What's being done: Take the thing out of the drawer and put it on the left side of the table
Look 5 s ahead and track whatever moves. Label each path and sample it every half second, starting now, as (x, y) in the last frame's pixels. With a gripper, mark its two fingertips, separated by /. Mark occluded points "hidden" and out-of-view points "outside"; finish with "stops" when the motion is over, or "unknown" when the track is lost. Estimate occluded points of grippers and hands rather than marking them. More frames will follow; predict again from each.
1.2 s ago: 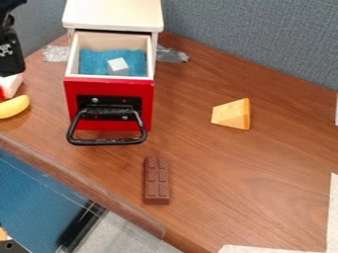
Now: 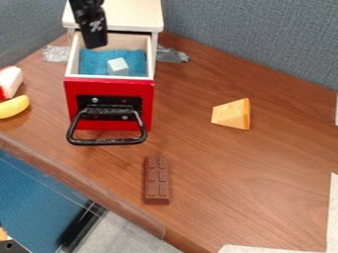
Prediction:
pale blue cube: (118, 68) (118, 68) (118, 68) (118, 68) (118, 68) (118, 68) (119, 69) hidden hidden (93, 34) (45, 36)
black robot gripper: (97, 46)/(93, 36) (105, 54)/(101, 42) (112, 61)/(109, 48) (118, 59)/(114, 47) (123, 67)/(117, 54) (126, 78)/(119, 62) (127, 86)/(119, 67) (124, 85)/(117, 70) (115, 68)/(111, 58) (94, 37)/(91, 30) (46, 37)/(44, 32)

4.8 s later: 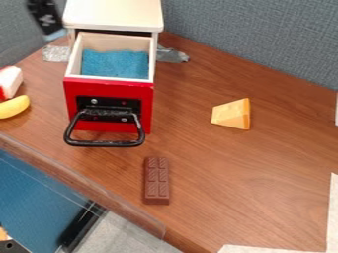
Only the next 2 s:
pale blue cube: (52, 31) (33, 44) (14, 57) (24, 74) (26, 82)
black robot gripper: (53, 32)/(52, 26) (34, 45)/(33, 40) (15, 59)/(14, 53) (25, 75)/(24, 69) (28, 82)/(26, 77)

